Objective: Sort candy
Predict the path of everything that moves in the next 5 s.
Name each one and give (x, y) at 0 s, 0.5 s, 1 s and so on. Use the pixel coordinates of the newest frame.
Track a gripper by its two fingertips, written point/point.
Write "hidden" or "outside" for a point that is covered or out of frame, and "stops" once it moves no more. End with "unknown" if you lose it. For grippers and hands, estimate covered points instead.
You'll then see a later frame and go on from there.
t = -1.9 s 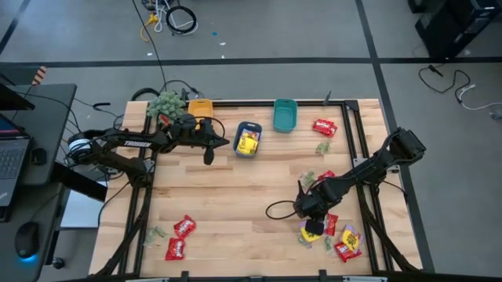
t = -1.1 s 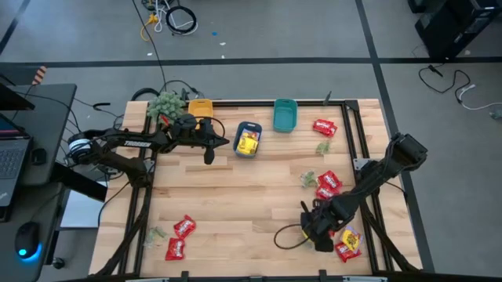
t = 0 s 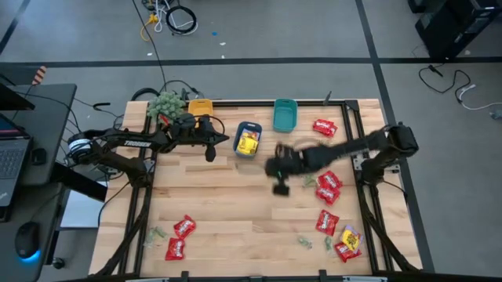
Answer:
red Skittles packet: (328, 193) (328, 193) (328, 193) (328, 193) (328, 193) (328, 193) (328, 193) (329, 193) (330, 192) (321, 194) (313, 199)
robot's right gripper: (271, 171)/(271, 170) (254, 140)/(254, 139) (248, 139)/(250, 130) (248, 138)/(248, 137) (244, 133)/(244, 132) (277, 150)/(277, 150) (310, 173)/(313, 169) (321, 187)/(325, 180) (328, 185)/(328, 184) (302, 191)/(302, 191) (313, 200)/(317, 191)

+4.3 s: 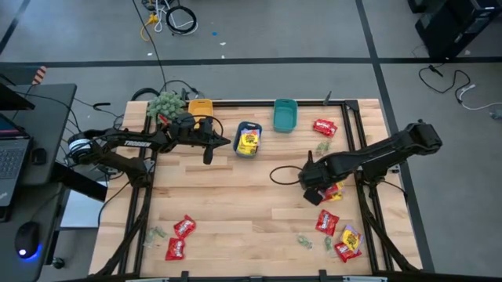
yellow candy packet: (334, 193) (334, 193) hidden hidden hidden hidden hidden hidden hidden (247, 141) (246, 143)
red Skittles packet: (327, 192) (314, 198) (311, 201) stops
robot's right gripper: (316, 186)/(316, 186) (305, 195)/(307, 191) (328, 209)/(331, 198) (333, 201)/(334, 194) (332, 201)/(332, 196) (327, 208)/(327, 208) (295, 188)/(295, 188) (258, 145)/(258, 145) (245, 149)/(246, 148) (244, 144)/(246, 139) (246, 143)/(246, 143)

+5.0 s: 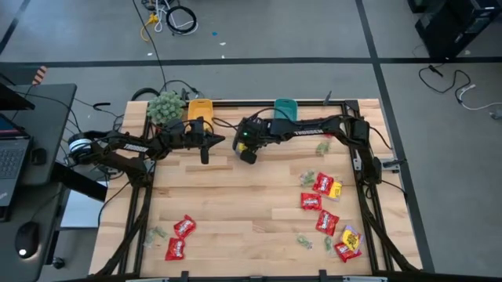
yellow candy packet: (335, 189) (335, 189) (335, 189) (335, 189) (335, 189) (335, 189) (335, 189) (325, 182) (307, 172) (289, 161) hidden
red Skittles packet: (311, 201) (311, 201) (311, 201) (311, 201) (311, 201) (311, 201) (311, 202) (310, 204) (308, 208) (306, 211) (305, 212)
robot's right gripper: (246, 143)/(246, 143) (248, 145)/(248, 145) (288, 173)/(288, 173) (324, 199)/(326, 197) (330, 203)/(334, 196) (330, 199)/(331, 199) (328, 202)/(328, 201) (330, 199)/(334, 192) (328, 202)/(328, 202) (306, 179)/(306, 179) (260, 144)/(260, 144)

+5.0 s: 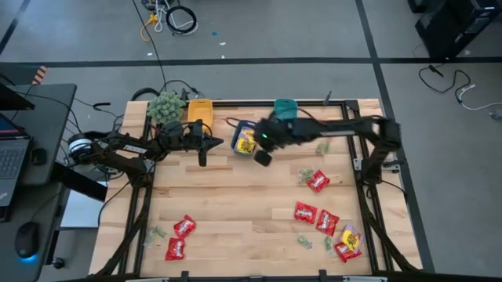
yellow candy packet: (351, 238) (351, 238) (351, 238) (351, 238) (351, 238) (351, 238) hidden hidden hidden (337, 230) (337, 231)
robot's right gripper: (260, 144)/(260, 144) (250, 137)/(251, 136) (246, 138)/(250, 128) (244, 133)/(244, 132) (248, 147)/(248, 147) (293, 196)/(293, 196) (335, 239)/(339, 233) (344, 247)/(347, 242) (337, 230)/(337, 230) (312, 205)/(312, 204) (322, 236)/(324, 227)

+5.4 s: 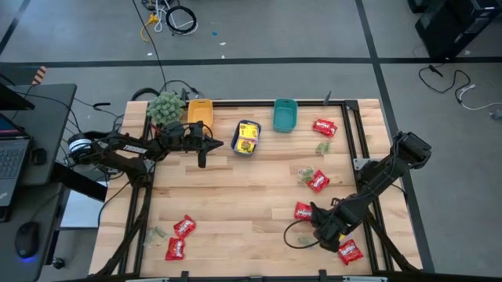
yellow candy packet: (337, 231) (313, 202) (289, 172) (264, 143) (258, 143) (253, 143) stops
robot's left gripper: (224, 144)/(224, 144) (224, 144)/(224, 144) (224, 143)/(224, 143) (224, 143)/(224, 143) (231, 146)/(231, 146) (235, 150)/(235, 150) (237, 151)/(237, 151) (231, 150)/(231, 150) stops
robot's right gripper: (330, 234)/(331, 227) (330, 230)/(330, 229) (296, 192)/(296, 192) (261, 139)/(261, 139) (247, 130)/(247, 130) (244, 137)/(244, 137) (237, 138)/(240, 133) (256, 130)/(256, 130) (294, 146)/(294, 146) (321, 147)/(327, 146) (326, 149)/(329, 149)

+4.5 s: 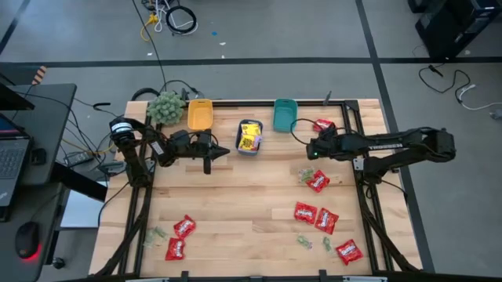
robot's right gripper: (321, 147)/(327, 146) (326, 149)/(329, 149) (308, 129)/(308, 129) (284, 112)/(284, 112) (279, 113)/(279, 113) (278, 112)/(283, 109) (304, 139)/(308, 137) (315, 150)/(322, 149) (313, 148)/(313, 147) (290, 121)/(290, 121) (282, 115)/(284, 115)

